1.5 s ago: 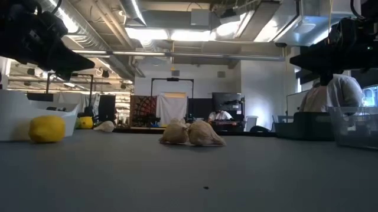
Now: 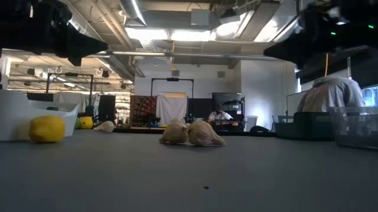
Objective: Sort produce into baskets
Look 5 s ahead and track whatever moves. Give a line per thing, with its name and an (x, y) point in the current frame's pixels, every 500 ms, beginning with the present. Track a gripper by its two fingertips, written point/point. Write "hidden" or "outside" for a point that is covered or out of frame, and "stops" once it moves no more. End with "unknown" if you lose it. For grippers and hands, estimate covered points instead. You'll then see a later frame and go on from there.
green lime: hidden hidden hidden hidden hidden hidden (212, 114) (241, 91) (266, 88) (286, 92) hidden
robot's left gripper: (108, 47)/(108, 46) (110, 43)/(110, 42) (110, 37)/(110, 37) (110, 38)/(110, 38) (110, 38)/(110, 38) (110, 38)/(110, 38) (110, 38)/(110, 38) (110, 38)/(110, 38) (110, 38)/(110, 38) (110, 39)/(110, 39) (110, 42)/(110, 41)
robot's right gripper: (260, 54)/(260, 54) (220, 53)/(220, 53) (196, 78)/(199, 79) (196, 108)/(203, 109) (194, 130)/(200, 128) (195, 134)/(198, 132) (210, 116)/(213, 114) (244, 92)/(246, 90) (273, 85)/(276, 83) (285, 94)/(289, 93) (294, 114)/(300, 114)

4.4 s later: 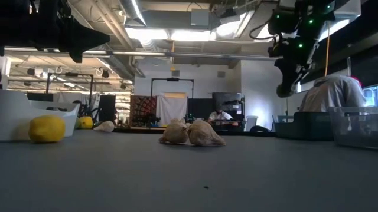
green lime: (285, 90) (289, 97) hidden hidden hidden hidden hidden hidden hidden hidden hidden
robot's right gripper: (283, 93)/(287, 92) (294, 110)/(299, 109) (293, 122)/(298, 121) (294, 123)/(299, 122) (293, 123)/(301, 121) (281, 106)/(289, 107) (250, 77)/(253, 83) (243, 81)/(241, 88) (234, 108)/(231, 113) (225, 129)/(219, 130) (221, 140)/(217, 139)

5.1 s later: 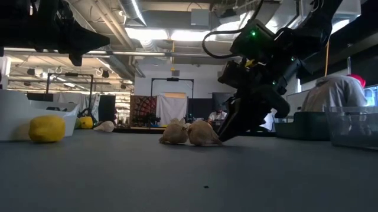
garlic bulb: (204, 134) (201, 133) (199, 132) (201, 133) (201, 133) (200, 126) (200, 114) (198, 99) (192, 76) (187, 57) (187, 57)
robot's left gripper: (110, 41)/(110, 41) (110, 41)/(110, 41) (110, 41)/(110, 41) (111, 43)/(110, 40) (111, 44)/(110, 38) (111, 44)/(110, 38) (111, 45)/(110, 38) (116, 41)/(114, 35) (122, 35)/(120, 25) (142, 25)/(140, 12) (160, 22)/(159, 7)
robot's right gripper: (220, 140)/(217, 139) (220, 142)/(219, 142) (220, 140)/(220, 140) (218, 122)/(218, 122) (218, 135)/(214, 134) (214, 146)/(211, 144) (214, 144)/(213, 143) (209, 100)/(209, 99) (196, 71)/(196, 71) stops

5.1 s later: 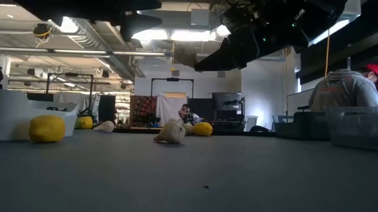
garlic bulb: (187, 57) (187, 57) (186, 56) (183, 35) (182, 21) (181, 11) (178, 13) (171, 13) (132, 29) (91, 59) (66, 82)
robot's left gripper: (163, 20)/(162, 5) (176, 20)/(176, 5) (177, 21)/(177, 6) (176, 22)/(176, 7) (177, 22)/(177, 8) (185, 20)/(187, 5) (186, 15)/(187, 7) (180, 11)/(180, 1) (141, 29)/(141, 20) (98, 70)/(100, 64) (68, 90)/(73, 88)
robot's right gripper: (195, 68)/(195, 69) (195, 68)/(195, 69) (195, 68)/(195, 68) (189, 48)/(189, 49) (187, 29)/(187, 30) (184, 26)/(184, 28) (180, 26)/(181, 28) (186, 19)/(185, 29) (215, 70)/(213, 77) (219, 84)/(220, 88) (219, 84)/(220, 88)

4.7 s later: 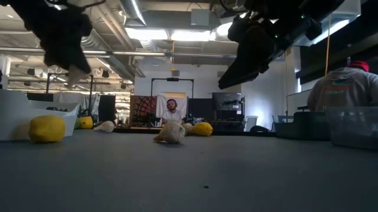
garlic bulb: (76, 72) (59, 89) (54, 103) hidden hidden hidden hidden hidden hidden hidden hidden
robot's left gripper: (85, 79)/(89, 74) (65, 94)/(71, 93) (60, 105)/(66, 107) (43, 124)/(49, 128) (45, 125)/(51, 130) (63, 113)/(68, 116) (88, 90)/(89, 86) (75, 90)/(63, 84) (79, 101)/(63, 96) (63, 120)/(31, 122) (58, 134)/(24, 139)

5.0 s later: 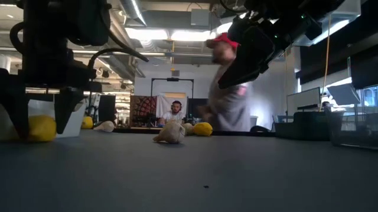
yellow lemon: (40, 128) (43, 126) (79, 97) (120, 69) (157, 43) (194, 16) (211, 4) stops
robot's left gripper: (58, 134)/(24, 139) (59, 131)/(36, 134) (96, 101)/(79, 102) (138, 70)/(129, 69) (191, 25)/(191, 19) outside outside outside outside outside outside
robot's right gripper: (219, 85)/(220, 89) (219, 85)/(220, 89) (219, 84)/(220, 88) (228, 73)/(225, 84) (243, 43)/(237, 54) (214, 23)/(211, 34) (207, 8)/(205, 19) (205, 3)/(204, 15) outside/(202, 7) outside/(201, 1) outside/(202, 5)

